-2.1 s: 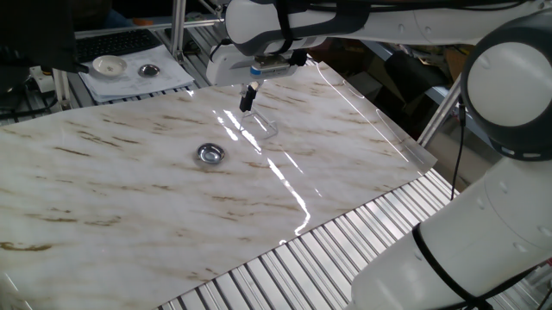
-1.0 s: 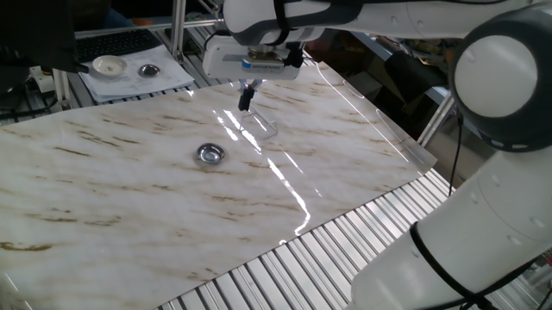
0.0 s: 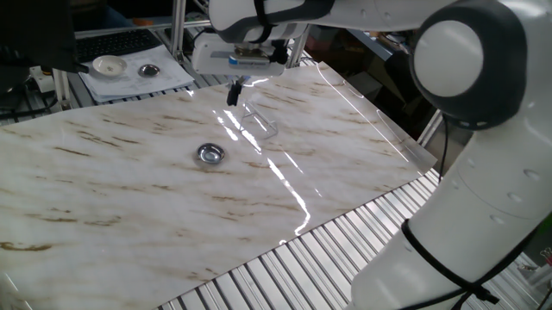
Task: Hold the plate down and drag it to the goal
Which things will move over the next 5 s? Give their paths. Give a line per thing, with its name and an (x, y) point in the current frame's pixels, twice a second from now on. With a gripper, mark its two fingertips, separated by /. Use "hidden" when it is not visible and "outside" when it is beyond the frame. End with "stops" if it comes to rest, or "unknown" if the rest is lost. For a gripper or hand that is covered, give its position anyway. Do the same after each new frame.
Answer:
gripper: (231, 103)/(231, 103) (231, 103)/(231, 103) (232, 103)/(232, 103) (232, 103)/(232, 103) (231, 103)/(231, 103) (229, 107)/(229, 107) (222, 115)/(222, 115) (216, 120)/(216, 120) (210, 124)/(210, 124) (213, 133)/(213, 133) (213, 142)/(213, 142)

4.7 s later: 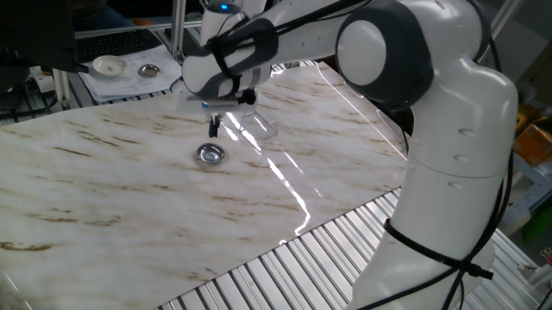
small shiny metal plate: (210, 153) (210, 153) (210, 153) (210, 153) (210, 153) (210, 153) (211, 153) (213, 152) (215, 151) (218, 149) (223, 145)
gripper: (213, 135)/(213, 135) (212, 143)/(212, 143) (209, 150)/(209, 150) (210, 150)/(210, 150) (211, 151)/(211, 151) (212, 151)/(212, 151) (215, 151)/(215, 151) (216, 151)/(216, 151) (220, 150)/(220, 150) (224, 148)/(224, 148) (228, 144)/(228, 144)

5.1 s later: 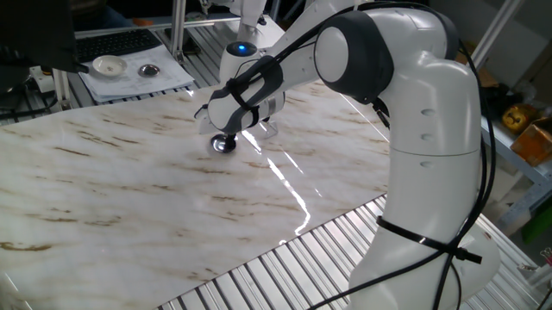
gripper: (229, 143)/(229, 143) (232, 140)/(232, 140) (233, 136)/(233, 136) stops

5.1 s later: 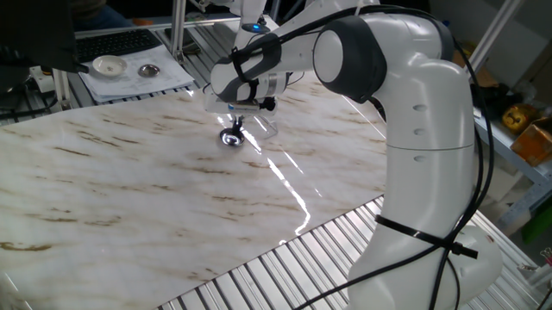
small shiny metal plate: (231, 137) (231, 137) (231, 137) (233, 135) (236, 132) (241, 129) (244, 127) stops
gripper: (235, 133)/(235, 133) (235, 136)/(235, 136) (236, 137)/(236, 137) (237, 135)/(237, 135) (243, 131)/(243, 131) (248, 128)/(248, 128) (250, 125)/(250, 125) (250, 127)/(250, 127) (247, 128)/(247, 128) (245, 127)/(245, 127) (241, 125)/(241, 125)

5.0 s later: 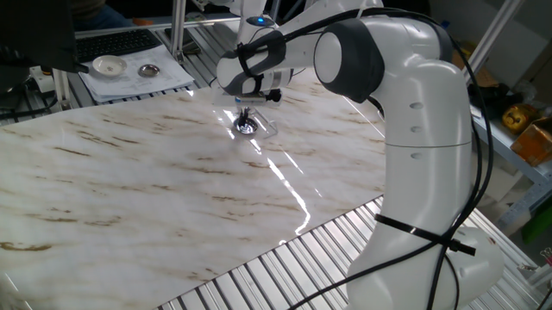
gripper: (241, 125)/(241, 125) (234, 126)/(233, 126) (231, 126)/(231, 126) (229, 128)/(229, 128) (231, 128)/(231, 128) (237, 126)/(237, 126) (240, 125)/(240, 125) (241, 124)/(241, 124) (239, 123)/(239, 123) (238, 123)/(238, 123) (246, 120)/(246, 120)

